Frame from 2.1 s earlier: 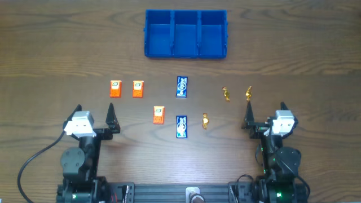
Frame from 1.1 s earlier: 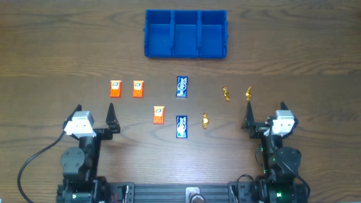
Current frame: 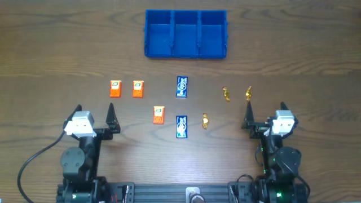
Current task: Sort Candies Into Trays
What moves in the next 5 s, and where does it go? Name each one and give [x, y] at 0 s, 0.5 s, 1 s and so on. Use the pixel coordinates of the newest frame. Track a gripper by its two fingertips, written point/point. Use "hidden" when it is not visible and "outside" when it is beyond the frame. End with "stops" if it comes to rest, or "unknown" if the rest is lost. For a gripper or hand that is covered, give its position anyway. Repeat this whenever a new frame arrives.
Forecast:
orange Tic Tac box: [116, 89] [116, 89] hidden hidden hidden hidden hidden hidden hidden hidden [159, 42]
robot's left gripper: [84, 101]/[115, 102] [82, 77]/[112, 78] [104, 80]/[128, 81] [108, 82]/[129, 85] [112, 82]/[125, 84] [115, 82]/[122, 83] [124, 5]/[134, 6] [154, 10]/[163, 12] [156, 15]/[166, 17] [140, 13]/[163, 15] [126, 82]/[147, 84]

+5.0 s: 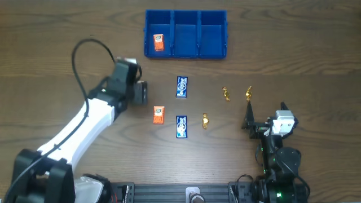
orange Tic Tac box: [138, 89] hidden hidden hidden hidden hidden [165, 43] stops
robot's left gripper: [126, 82]/[147, 84] [132, 86]/[151, 87] [135, 88]/[148, 88] [137, 87]/[145, 88] [142, 39]/[151, 40] [157, 15]/[166, 16] [158, 23]/[170, 24] [148, 20]/[168, 21] [153, 106]/[170, 109] [155, 114]/[171, 115] [157, 111]/[168, 112]

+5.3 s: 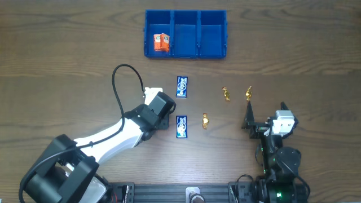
robot's left gripper: [158, 111]/[167, 111] [165, 63]/[174, 65] [145, 5]/[155, 6] [154, 21]/[163, 21] [147, 21]/[172, 22] outside [68, 75]/[109, 81] [92, 97]/[123, 103] [94, 100]/[125, 106] stops

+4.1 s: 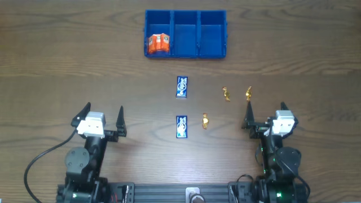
robot's right gripper: [250, 103]/[281, 103] [250, 103]/[281, 103] [250, 99]/[279, 100] [222, 93]/[248, 94] [178, 120]/[204, 118] [172, 127]/[198, 123] [170, 127]/[196, 123] [173, 126]/[196, 124] [173, 125]/[192, 123] [177, 124]/[186, 123] [178, 103]/[186, 102]

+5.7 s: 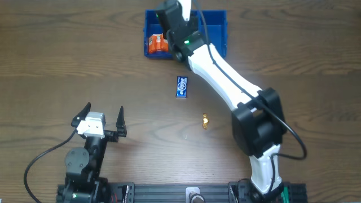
robot's right gripper: [177, 16]/[187, 16] [180, 19]/[189, 19] [174, 19]/[197, 19] [176, 30]/[205, 27] [172, 79]/[198, 78] [169, 85]/[194, 86] [173, 89]/[188, 89] [177, 88]/[185, 89] [179, 53]/[189, 53] [182, 17]/[191, 17] [178, 24]/[191, 23]

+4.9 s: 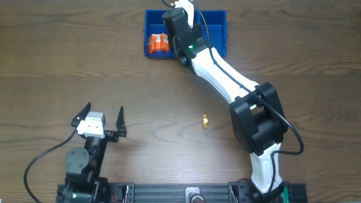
robot's right gripper: [180, 25]/[189, 24] [174, 24]/[194, 23] [202, 38]/[229, 36] [202, 100]/[224, 99] [197, 119]/[217, 118] [197, 122]/[215, 121] [198, 122]/[211, 121] [201, 121]/[207, 121] [202, 115]/[206, 115] [213, 27]/[218, 27] [213, 31]/[217, 32]

